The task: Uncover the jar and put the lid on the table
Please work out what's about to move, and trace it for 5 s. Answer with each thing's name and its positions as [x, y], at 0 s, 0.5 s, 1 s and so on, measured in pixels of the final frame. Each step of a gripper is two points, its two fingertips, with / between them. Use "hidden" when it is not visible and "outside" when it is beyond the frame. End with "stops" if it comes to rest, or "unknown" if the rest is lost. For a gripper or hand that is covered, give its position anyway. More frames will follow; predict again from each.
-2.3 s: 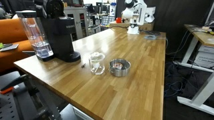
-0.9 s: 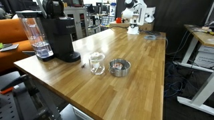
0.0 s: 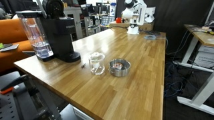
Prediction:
gripper: [87, 16]/[86, 14] [93, 19]/[91, 17] [92, 20]/[91, 18] [91, 37]/[90, 34] [94, 47]/[91, 43] [98, 51]/[95, 47] [99, 53]/[96, 48] [97, 55]/[96, 50] [93, 55]/[91, 51] [92, 56]/[91, 51] [94, 55]/[93, 50]

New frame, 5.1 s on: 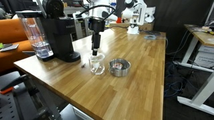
clear glass lid: [97, 56] [97, 56] [97, 56] [98, 56] [98, 56] [98, 52] [93, 44] [84, 37] [77, 41] [72, 51] [69, 59]
gripper: [95, 55]/[93, 50] [95, 58]/[93, 53] [96, 57]/[94, 53] [97, 55]/[96, 54] [97, 55]/[96, 54] [97, 52]/[96, 50] [94, 42]/[93, 41] [83, 36]/[82, 34] [71, 36]/[71, 34] [64, 47]/[66, 44] [66, 61]/[68, 58]

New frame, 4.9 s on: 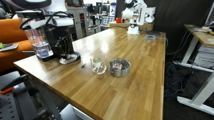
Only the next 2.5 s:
clear glass lid: [69, 58] [70, 61] [72, 64] [70, 67] [70, 69] [71, 69]
gripper: [66, 58]/[68, 55] [68, 64]/[71, 61] [69, 64]/[72, 61] [68, 67]/[71, 64] [66, 66]/[72, 59] [65, 61]/[75, 52]

